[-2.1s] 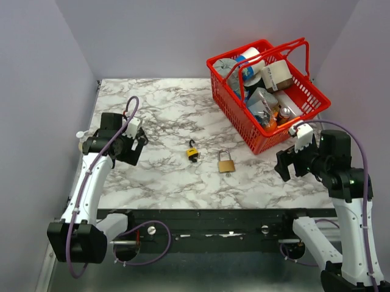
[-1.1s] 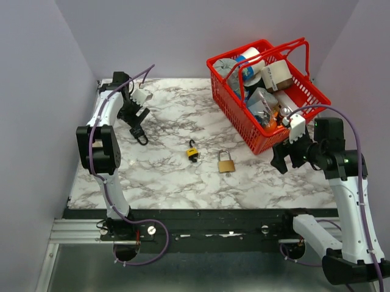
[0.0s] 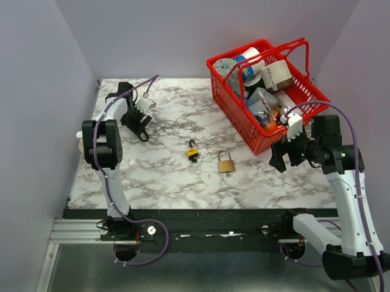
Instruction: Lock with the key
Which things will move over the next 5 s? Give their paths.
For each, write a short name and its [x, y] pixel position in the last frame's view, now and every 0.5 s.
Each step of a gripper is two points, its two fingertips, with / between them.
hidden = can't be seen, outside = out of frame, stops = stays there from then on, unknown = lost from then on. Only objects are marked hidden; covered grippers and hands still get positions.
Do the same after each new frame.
black padlock with keys: [140, 131] [140, 131] [141, 132] [153, 135] [173, 145] [193, 158] [199, 167] [201, 170] [203, 171] [204, 160] [205, 152]
robot's left gripper: [129, 127]/[139, 135] [131, 127]/[140, 134] [133, 128]/[140, 134] [144, 124]/[150, 131] [173, 135]/[174, 144] [197, 150]/[194, 162] [205, 160]/[200, 171] [207, 163]/[202, 174] [207, 164]/[203, 175] [174, 121]/[177, 138] [156, 126]/[168, 143]
robot's right gripper: [271, 162]/[288, 150] [270, 162]/[288, 150] [270, 159]/[288, 147] [264, 156]/[278, 138] [240, 150]/[244, 122] [214, 161]/[211, 138] [207, 165]/[200, 150] [205, 166]/[200, 155] [205, 167]/[201, 159] [209, 166]/[206, 157] [212, 153]/[211, 145]

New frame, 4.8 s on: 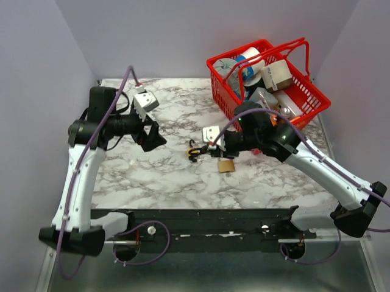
black padlock with keys: [205, 151] [205, 155] [204, 152] [203, 151] [201, 151] [199, 147] [198, 143] [197, 140] stops
robot's left gripper: [156, 123]/[167, 140] [180, 134]/[185, 150] [187, 147]/[189, 163] [194, 150]/[195, 155] [195, 149]/[197, 155] [196, 153]/[196, 153] [190, 143]/[190, 144] [191, 141]/[191, 142] stops
robot's right gripper: [211, 155]/[210, 146] [212, 161]/[211, 153] [210, 159]/[209, 151] [209, 159]/[208, 150] [207, 159]/[207, 151] [207, 162]/[206, 150] [213, 161]/[213, 136] [209, 160]/[207, 135] [204, 158]/[201, 134] [202, 154]/[199, 138] [201, 150]/[199, 142]

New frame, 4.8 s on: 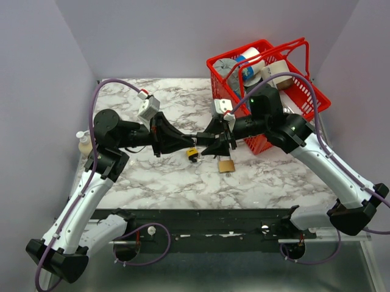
black padlock with keys: [200, 139] [199, 142] [198, 145] [198, 146] [199, 146] [201, 146] stops
robot's left gripper: [194, 141]/[194, 142] [191, 135]/[193, 149] [181, 135]/[185, 152] [184, 144]/[185, 149] [186, 148]/[186, 148] [190, 147]/[190, 147] [198, 147]/[198, 147] [203, 140]/[203, 140] [202, 143]/[202, 143] [200, 144]/[200, 144] [197, 145]/[197, 145]
robot's right gripper: [201, 153]/[199, 138] [201, 154]/[200, 145] [203, 157]/[201, 149] [204, 159]/[202, 150] [203, 159]/[202, 151] [205, 159]/[204, 151] [208, 162]/[206, 154] [205, 164]/[203, 157] [205, 164]/[203, 157] [205, 163]/[204, 156] [207, 160]/[205, 152]

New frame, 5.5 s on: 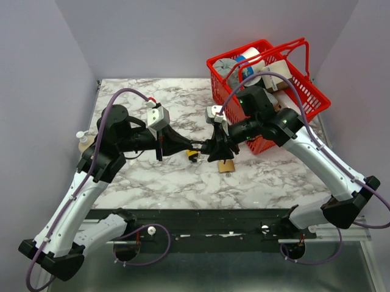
black padlock with keys: [202, 147] [204, 146] [208, 143] [207, 142] [206, 141] [209, 141] [214, 141] [216, 142] [217, 144] [215, 146] [211, 143]
robot's left gripper: [194, 146]/[194, 146] [194, 147]/[194, 147] [206, 143]/[206, 143] [198, 138]/[198, 138] [195, 138]/[195, 138] [206, 137]/[206, 137] [211, 137]/[211, 137] [212, 140]/[212, 140] [215, 142]/[215, 142] [207, 145]/[207, 145] [201, 155]/[202, 162]
robot's right gripper: [208, 159]/[206, 151] [208, 158]/[206, 150] [212, 160]/[212, 153] [206, 157]/[206, 149] [206, 154]/[205, 146] [209, 155]/[208, 148] [212, 156]/[212, 149] [215, 157]/[214, 150] [216, 158]/[216, 151] [211, 156]/[210, 148] [207, 148]/[206, 140]

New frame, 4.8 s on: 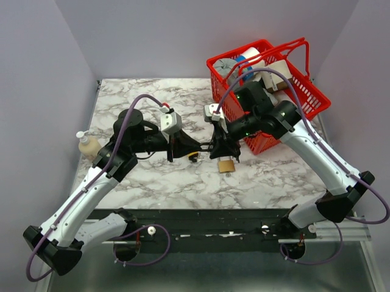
black padlock with keys: [212, 147] [211, 138] [209, 139] [206, 140] [203, 138] [202, 137] [202, 138] [202, 135] [203, 137] [204, 140] [208, 144]
robot's left gripper: [202, 148]/[202, 150] [198, 155]/[199, 166] [199, 134]/[201, 144] [203, 140]/[204, 144] [197, 141]/[197, 141] [197, 142]/[197, 142] [198, 139]/[198, 139] [191, 132]/[193, 144] [189, 135]/[190, 142] [192, 139]/[192, 143] [198, 145]/[198, 145]
robot's right gripper: [210, 156]/[209, 148] [208, 145]/[206, 137] [207, 149]/[205, 140] [205, 149]/[203, 141] [208, 156]/[203, 132] [206, 152]/[202, 135] [203, 151]/[200, 139] [202, 153]/[199, 141] [204, 155]/[201, 144] [206, 157]/[202, 146] [209, 163]/[205, 153]

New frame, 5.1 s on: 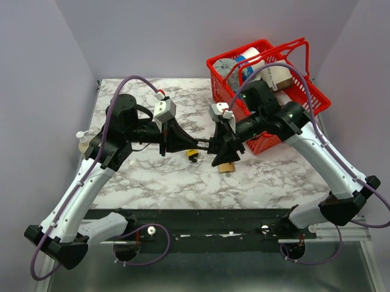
black padlock with keys: [209, 145] [211, 149] [210, 148] [212, 149] [215, 152] [219, 153] [216, 150] [210, 147] [204, 146] [199, 142] [199, 144]
robot's left gripper: [200, 146]/[200, 146] [203, 150]/[203, 150] [201, 149]/[201, 149] [202, 150]/[202, 150] [206, 154]/[206, 154] [215, 154]/[215, 154] [218, 156]/[218, 156] [201, 144]/[201, 144] [195, 144]/[195, 144] [188, 140]/[188, 140] [188, 141]/[188, 141]
robot's right gripper: [210, 164]/[206, 154] [214, 167]/[209, 156] [212, 166]/[207, 155] [214, 167]/[208, 155] [214, 168]/[208, 156] [220, 171]/[215, 160] [223, 174]/[218, 163] [206, 158]/[202, 141] [208, 157]/[206, 141] [216, 154]/[214, 142] [212, 146]/[212, 146]

